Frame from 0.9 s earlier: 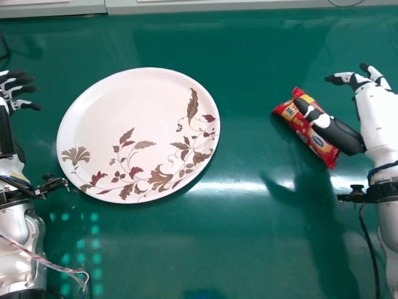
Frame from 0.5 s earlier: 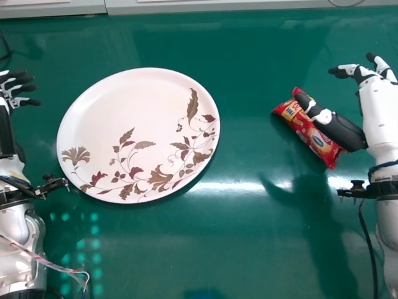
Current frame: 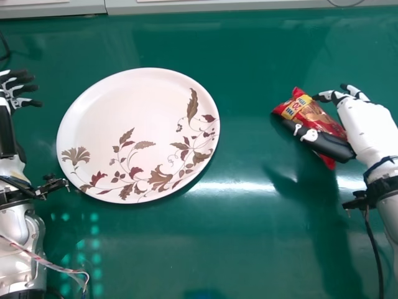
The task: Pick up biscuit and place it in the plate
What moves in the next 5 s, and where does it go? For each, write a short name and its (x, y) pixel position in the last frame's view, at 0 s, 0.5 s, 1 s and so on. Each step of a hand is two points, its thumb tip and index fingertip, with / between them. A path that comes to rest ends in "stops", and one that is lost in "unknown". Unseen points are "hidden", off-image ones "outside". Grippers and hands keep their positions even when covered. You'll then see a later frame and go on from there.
red biscuit packet: (309, 127) (316, 119) (318, 118) (320, 117) (314, 112) (277, 90) (239, 69) (191, 56) (141, 77) (138, 91) (144, 90)
left robot hand: (42, 105)/(37, 88) (44, 106)/(39, 87) (43, 106)/(38, 86) (42, 105)/(37, 85) (41, 105)/(36, 85) (42, 106)/(37, 85) (43, 107)/(38, 85) (44, 107)/(40, 84) (45, 102)/(40, 77) (37, 111)/(39, 73) (30, 120)/(37, 73)
right robot hand: (283, 121)/(312, 98) (288, 123)/(319, 101) (292, 119)/(320, 98) (296, 116)/(322, 96) (291, 109)/(315, 88) (252, 88)/(275, 61) (212, 67)/(236, 34) (162, 54)/(185, 18) (115, 78)/(133, 46) (114, 92)/(129, 63) (119, 93)/(132, 61)

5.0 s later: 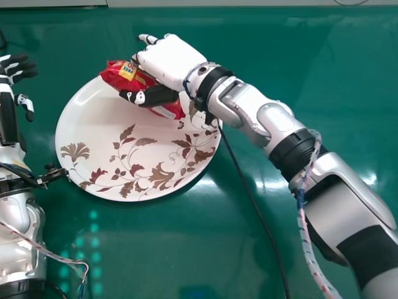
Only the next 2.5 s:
red biscuit packet: (144, 90) (137, 97) (137, 97) (140, 99) (143, 101) (145, 103)
left robot hand: (30, 120)/(37, 73) (32, 120)/(39, 73) (32, 120)/(40, 73) (46, 113)/(52, 78) (60, 106)/(63, 83) (68, 102)/(70, 86)
right robot hand: (119, 93)/(132, 61) (124, 96)/(125, 35) (173, 59)/(192, 6) (224, 59)/(237, 27) (275, 60)/(282, 48) (305, 60)/(309, 60)

